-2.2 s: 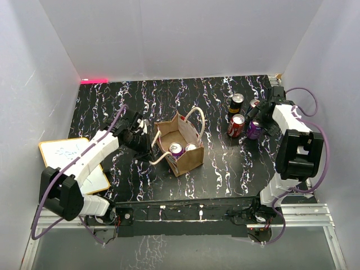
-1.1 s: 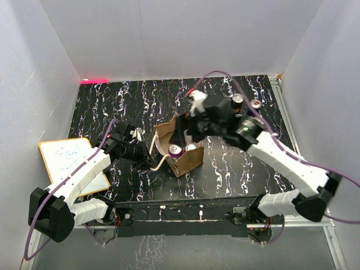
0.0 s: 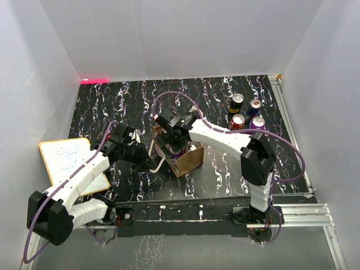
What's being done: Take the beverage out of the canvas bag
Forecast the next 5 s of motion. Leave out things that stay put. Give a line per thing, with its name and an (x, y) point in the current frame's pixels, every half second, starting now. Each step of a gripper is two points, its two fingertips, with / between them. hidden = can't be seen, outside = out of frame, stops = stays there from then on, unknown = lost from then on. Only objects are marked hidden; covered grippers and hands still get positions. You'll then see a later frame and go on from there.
purple soda can: (176, 152) (176, 152) (176, 152) (169, 135) (203, 113) (227, 148) (238, 140) (238, 142) stops
robot's right gripper: (170, 156)/(186, 144) (171, 158)/(183, 147) (170, 156)/(182, 147) (165, 135)/(179, 129) (202, 111)/(220, 108) (222, 149)/(239, 151) (234, 135)/(249, 139) (234, 137)/(248, 142) (230, 139)/(247, 144) (224, 125)/(245, 128) (172, 133)/(188, 124)

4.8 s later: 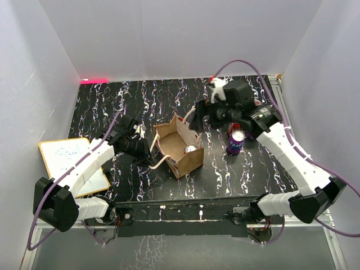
brown canvas bag: (180, 147) (180, 147) (183, 149) (186, 153) (188, 156) stops
red cola can: (191, 152) (191, 152) (193, 155) hidden (199, 164) (196, 165) (191, 166) (190, 165) (182, 152) hidden (272, 131)
robot's left gripper: (154, 166)/(155, 166) (154, 166)/(155, 165) (154, 166)/(156, 166) (154, 166)/(156, 166) (153, 166)/(154, 166) (152, 162)/(153, 162) (150, 150)/(152, 150) (151, 155)/(152, 155) stops
robot's right gripper: (190, 126)/(208, 121) (169, 145)/(187, 135) (184, 156)/(200, 142) (190, 164)/(205, 151) (189, 169)/(205, 156) (190, 169)/(202, 161) (179, 168)/(195, 157) (183, 172)/(198, 162) (175, 160)/(188, 153) (180, 126)/(196, 120) (257, 106)/(275, 110)

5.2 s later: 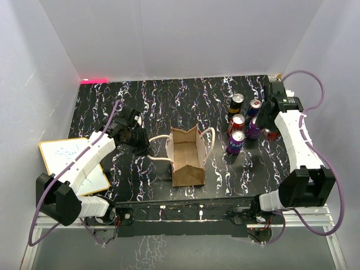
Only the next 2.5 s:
red cola can: (272, 131) (260, 141) (255, 146) stops
robot's left gripper: (152, 155)/(153, 154) (152, 153)/(154, 152) (145, 154)/(157, 151) (138, 144)/(157, 140) (136, 138)/(156, 134) (122, 103)/(143, 98)
robot's right gripper: (263, 128)/(280, 133) (253, 140)/(267, 147) (250, 143)/(264, 149) (250, 133)/(271, 141) (210, 119)/(232, 119) (220, 103)/(240, 100)

